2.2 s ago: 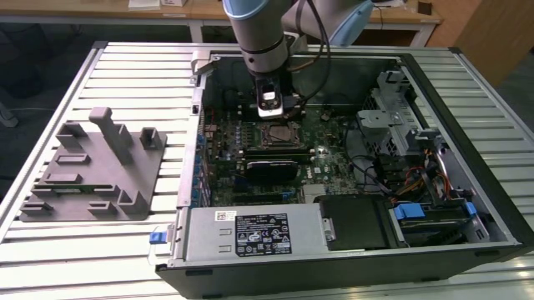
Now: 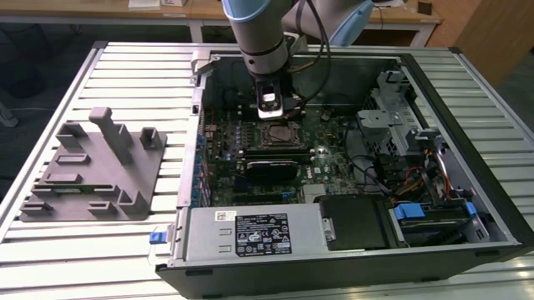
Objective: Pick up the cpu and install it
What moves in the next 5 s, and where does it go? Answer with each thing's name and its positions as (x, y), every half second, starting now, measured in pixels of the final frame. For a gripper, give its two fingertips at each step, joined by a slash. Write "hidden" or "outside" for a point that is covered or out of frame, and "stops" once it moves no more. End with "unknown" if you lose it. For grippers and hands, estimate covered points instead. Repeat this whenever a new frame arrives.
gripper: (284, 122)/(284, 121) (284, 122)/(284, 122) (284, 120)/(284, 120) (285, 116)/(284, 116) (285, 112)/(285, 112) (286, 110)/(285, 110) (286, 110)/(285, 110) (285, 113)/(285, 113) (285, 117)/(284, 117) (279, 122)/(279, 122) (274, 124)/(274, 123)

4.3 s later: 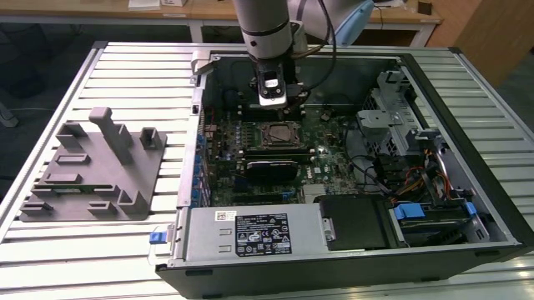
gripper: (283, 119)/(283, 119) (276, 123)/(276, 123) (273, 124)/(272, 124) (273, 124)/(273, 124) (274, 124)/(274, 124) (275, 124)/(275, 124) (275, 124)/(274, 124) (274, 123)/(274, 123) (275, 124)/(275, 124) (279, 124)/(279, 124) (281, 124)/(281, 124)

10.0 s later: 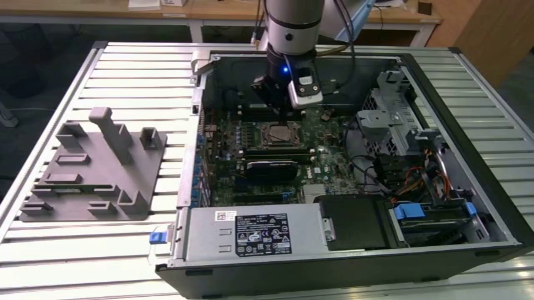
gripper: (282, 121)/(282, 121) (283, 125)/(283, 125) (284, 130)/(283, 130) (284, 134)/(284, 134) (284, 136)/(284, 135) (284, 136)/(284, 136) (283, 137)/(283, 137) (280, 138)/(280, 138) (278, 139)/(277, 139) stops

